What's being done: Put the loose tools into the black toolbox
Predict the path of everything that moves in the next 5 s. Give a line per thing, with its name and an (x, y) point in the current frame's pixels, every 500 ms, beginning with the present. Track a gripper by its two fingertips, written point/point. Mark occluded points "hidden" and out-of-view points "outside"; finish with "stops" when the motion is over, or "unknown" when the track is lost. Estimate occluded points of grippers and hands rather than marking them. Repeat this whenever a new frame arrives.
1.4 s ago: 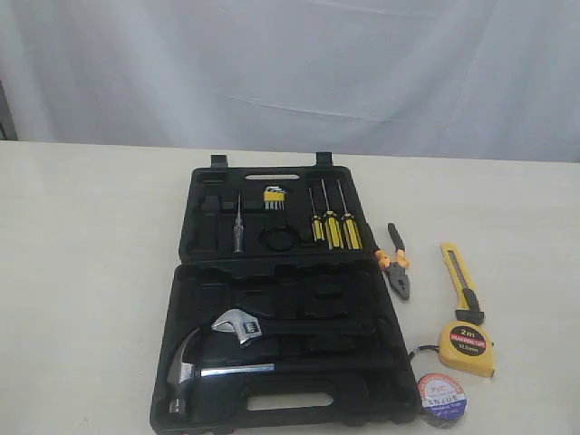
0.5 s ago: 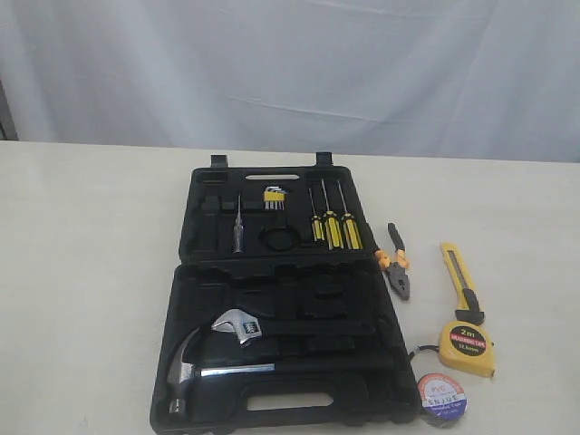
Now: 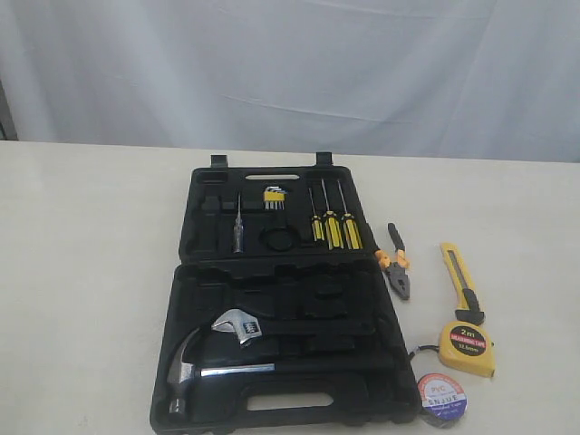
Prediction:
black toolbox: (281, 304) (281, 304) (281, 304) (281, 304) (281, 304) (281, 304) (277, 304) (272, 304) stops
roll of PVC tape: (441, 399) (441, 399) (441, 399) (441, 399) (441, 399) (441, 399) (441, 399) (441, 399) (440, 399) (432, 384) (407, 294)
robot's right gripper: outside outside outside (553, 200)/(553, 200) (467, 344)/(502, 321) (447, 411)/(489, 391) (426, 420)/(479, 395) (415, 415)/(470, 391) (411, 403)/(456, 385) (408, 407)/(453, 389) (387, 295)/(433, 280)

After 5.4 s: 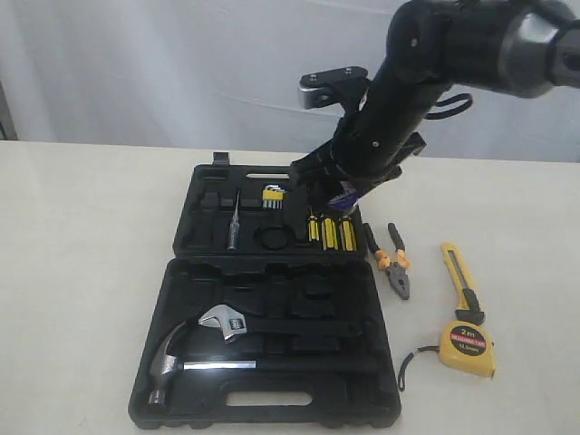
roll of PVC tape: (341, 196) (281, 210) (282, 228) (280, 229) (278, 230) (277, 231) stops
robot's right gripper: (314, 202)/(353, 191) (257, 217)/(290, 203) (262, 239)/(294, 223) (257, 238)/(290, 223) (256, 239)/(288, 224) (253, 239)/(291, 222) (257, 219)/(292, 203) (280, 227)/(281, 227) (278, 201)/(278, 201) (263, 232)/(264, 232) (267, 188)/(267, 188)

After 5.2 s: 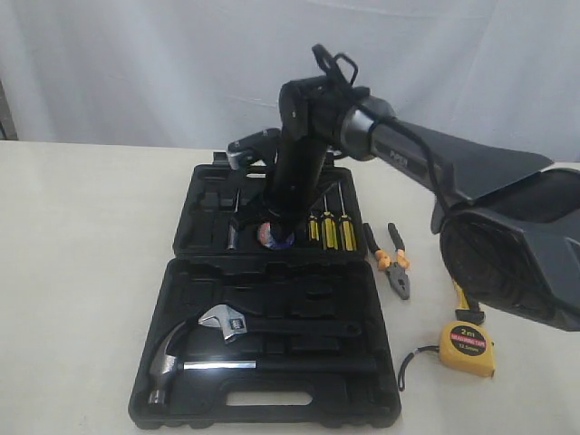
yellow utility knife: (461, 284) (461, 284) (461, 284) (461, 284) (461, 284) (447, 258) (412, 195) (328, 182) (224, 215) (205, 208) (201, 215)
robot's right gripper: (277, 234)/(277, 234) (273, 176)/(273, 176) (372, 116)/(372, 116) (448, 229)/(460, 226) (453, 252)/(492, 242) (442, 279)/(480, 273) (445, 257)/(466, 254) (271, 152)/(294, 150) (168, 216)/(194, 214) (183, 184)/(206, 182) (189, 205)/(210, 203)

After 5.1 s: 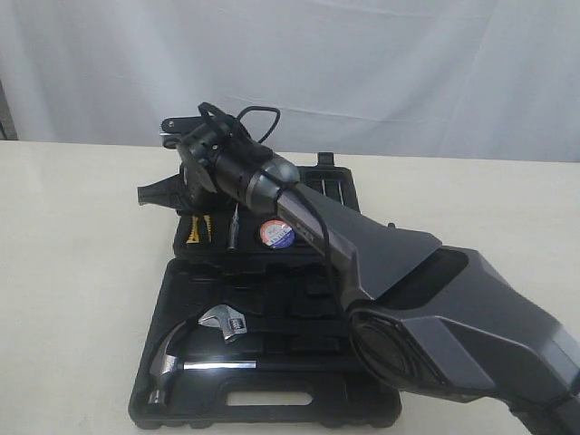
robot's right gripper: (188, 205)/(210, 203) (188, 214)/(222, 210) (176, 198)/(209, 189) (155, 156)/(155, 156) (242, 153)/(242, 153) (479, 213)/(479, 213) (463, 264)/(508, 253) (452, 326)/(509, 313) (457, 328)/(504, 316) (449, 326)/(500, 320) (450, 327)/(508, 324)

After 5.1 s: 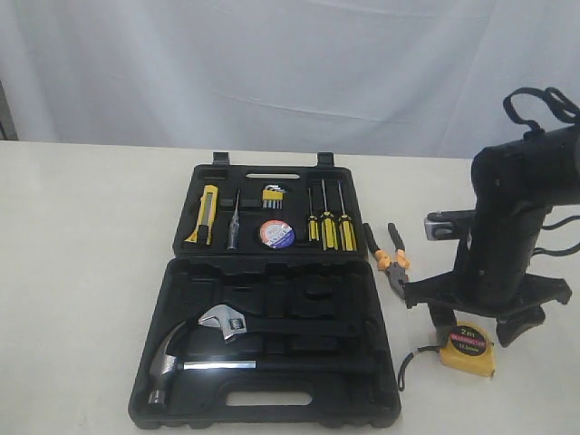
yellow tape measure: (467, 348) (465, 346) (459, 343) (459, 341) (459, 338) (459, 335) (315, 290) (199, 255) (194, 260) (197, 271) (188, 283)
robot's right gripper: (444, 337)/(502, 336) (436, 341)/(494, 344) (428, 321)/(486, 327) (426, 337)/(500, 345) (428, 338)/(492, 345) (430, 332)/(487, 338) (329, 247)/(386, 246) (161, 256)/(222, 252) (169, 264)/(224, 258) (167, 275)/(222, 269) (161, 288)/(217, 279)

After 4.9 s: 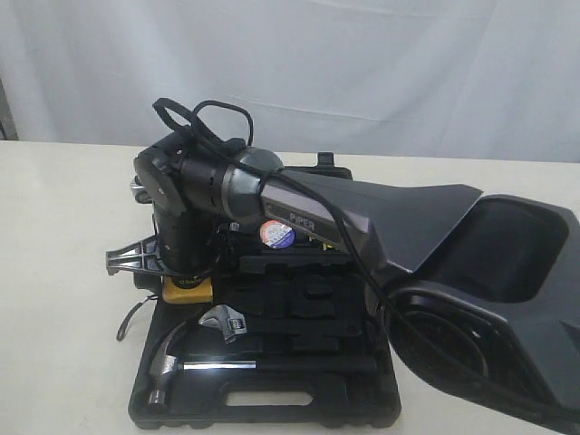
black toolbox: (267, 304) (267, 304) (267, 304) (271, 303) (275, 302) (278, 302) stops
yellow tape measure: (188, 284) (188, 283) (188, 281) (192, 281) (195, 280) stops
robot's right gripper: (158, 289)/(215, 280) (163, 290)/(219, 281) (165, 287)/(220, 278) (168, 287)/(224, 277) (172, 287)/(227, 276) (175, 289)/(230, 275) (172, 296)/(236, 276) (177, 297)/(239, 273) (174, 287)/(238, 263) (140, 270)/(194, 253) (152, 268)/(171, 262)

